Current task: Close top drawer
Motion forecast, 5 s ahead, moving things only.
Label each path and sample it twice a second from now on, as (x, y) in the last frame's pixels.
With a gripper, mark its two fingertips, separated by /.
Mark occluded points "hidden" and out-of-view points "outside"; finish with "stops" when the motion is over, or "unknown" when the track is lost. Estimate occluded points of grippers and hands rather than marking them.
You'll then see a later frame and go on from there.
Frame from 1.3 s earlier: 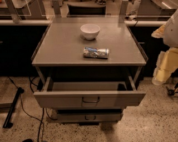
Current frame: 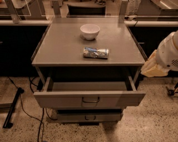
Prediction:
gray drawer with metal handle: (90, 89) (90, 89) (90, 89) (90, 89) (90, 89) (90, 89) (90, 89) (90, 89) (90, 89) (90, 88) (90, 85)
robot gripper with yellow fingers: (142, 69)/(141, 73) (133, 80)/(132, 83) (124, 91)/(123, 94) (125, 92)/(124, 95) (124, 96)/(124, 99) (123, 100)/(123, 103) (121, 101)/(120, 103) (118, 100)/(118, 103) (119, 99)/(118, 102) (119, 97)/(118, 100) (118, 92)/(117, 95)

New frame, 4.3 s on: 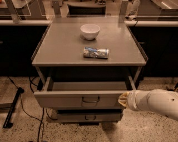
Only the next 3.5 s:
gray drawer with metal handle: (90, 89) (90, 86) (90, 83) (89, 80) (89, 78) stops
robot gripper with yellow fingers: (119, 98)/(118, 101) (118, 94)/(117, 97) (117, 89)/(116, 92) (115, 86)/(115, 89) (113, 85)/(112, 88) (115, 86)/(114, 89) (116, 88)/(116, 91) (117, 89)/(117, 92)

